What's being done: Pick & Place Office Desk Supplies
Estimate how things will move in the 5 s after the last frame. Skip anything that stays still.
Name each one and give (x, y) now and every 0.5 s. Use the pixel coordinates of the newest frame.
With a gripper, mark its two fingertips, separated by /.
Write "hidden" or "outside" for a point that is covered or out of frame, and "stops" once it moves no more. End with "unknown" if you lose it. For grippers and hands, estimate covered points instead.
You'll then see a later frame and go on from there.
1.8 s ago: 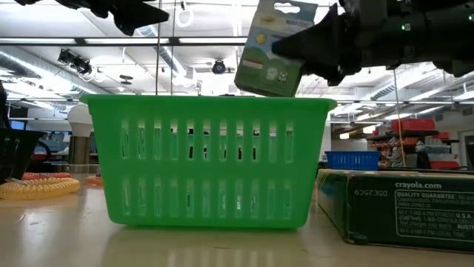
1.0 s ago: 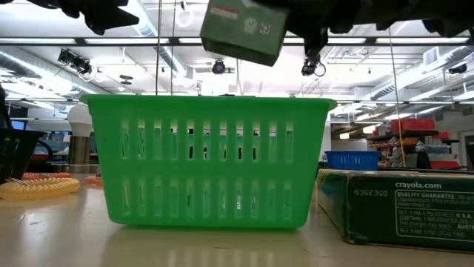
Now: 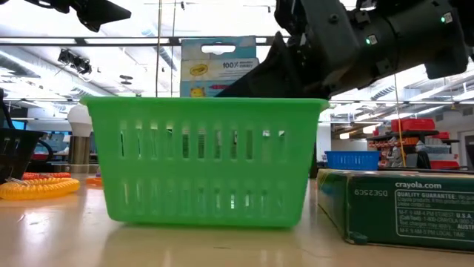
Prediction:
small Crayola crayon box: (219, 99) (222, 113) (225, 123) (228, 129) stops
green plastic basket: (204, 159) (190, 160) stops
robot's right gripper: (221, 102)/(224, 106) (223, 113)/(227, 117) (225, 123)/(229, 126) (223, 116)/(228, 121) (223, 114)/(228, 120) (217, 87)/(226, 101) (253, 29)/(261, 43) (301, 53)/(304, 68) (352, 98)/(350, 112) (452, 78)/(440, 91) outside

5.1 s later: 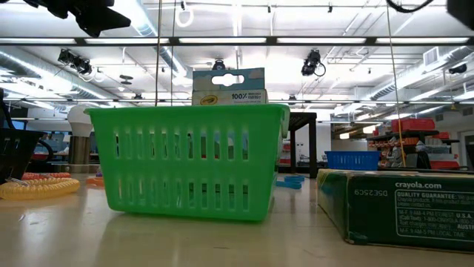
robot's right gripper: outside outside outside outside outside outside (437, 148)/(437, 147) (417, 161)/(418, 153) (442, 132)/(436, 131) (459, 144)/(451, 143) (460, 158)/(452, 160)

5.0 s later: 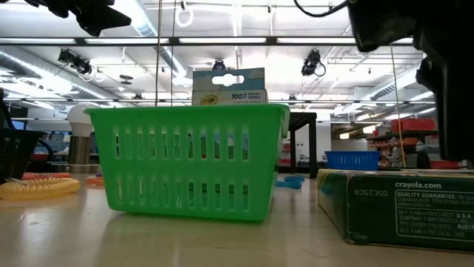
robot's left gripper: (130, 21)/(114, 1) (130, 22)/(114, 2) (130, 22)/(114, 1) (130, 22)/(113, 2) (130, 22)/(113, 2) (129, 21)/(112, 0) (128, 20)/outside (125, 20)/outside (125, 20)/outside (123, 24)/(100, 1) (123, 26)/(100, 4)
robot's right gripper: (460, 158)/(452, 160) outside outside/(459, 190) (465, 193)/(450, 181) (444, 184)/(439, 173) outside outside/(453, 136) outside/(445, 149) outside/(434, 146) outside/(448, 121) outside

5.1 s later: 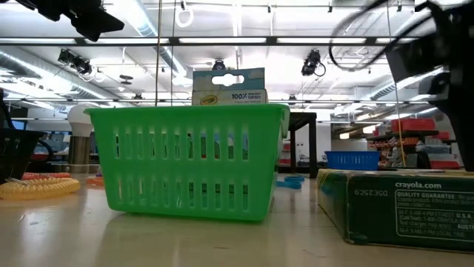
small Crayola crayon box: hidden hidden (447, 178) (445, 176) (446, 170) (433, 136) (403, 136) (408, 140) (406, 139) (406, 138) (400, 138)
robot's right gripper: outside outside/(464, 179) outside outside/(473, 175) outside (441, 120)/(440, 119) (400, 119)/(400, 119) (415, 124)/(416, 124) (419, 135)/(419, 136) (437, 153)/(437, 153) (429, 151)/(429, 152)

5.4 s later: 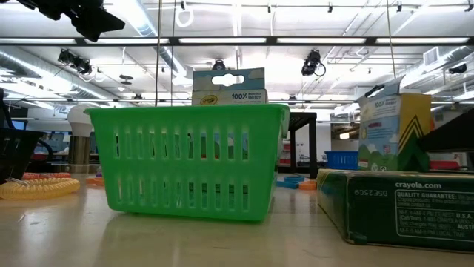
robot's left gripper: (123, 25)/(101, 2) (124, 23)/outside (124, 23)/outside (124, 22)/outside (124, 22)/outside (124, 21)/outside (124, 17)/outside (124, 11)/outside (123, 10)/outside (122, 8)/outside (119, 3)/outside
robot's right gripper: (423, 150)/(423, 150) (417, 149)/(417, 149) (419, 150)/(419, 150) (425, 147)/(425, 147) (428, 144)/(428, 144) (452, 172)/(448, 171) outside/(471, 168) (457, 71)/(447, 96) outside outside (460, 146)/(458, 162)

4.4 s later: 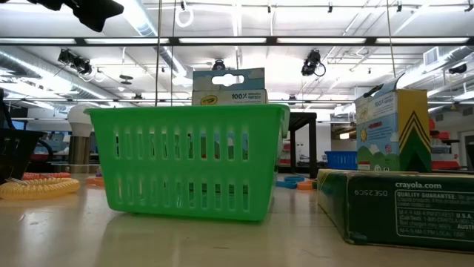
robot's left gripper: (123, 8)/outside (119, 4)/outside (118, 1)/outside (118, 2)/outside (118, 1)/outside (118, 1)/outside (118, 0)/outside (118, 0)/outside outside stops
robot's right gripper: outside outside (446, 159)/(450, 157) (456, 164)/(471, 161) (412, 137)/(428, 140) (418, 157)/(438, 158) outside (466, 148)/outside (403, 149)/(435, 157) (385, 146)/(414, 149) (362, 150)/(395, 148)

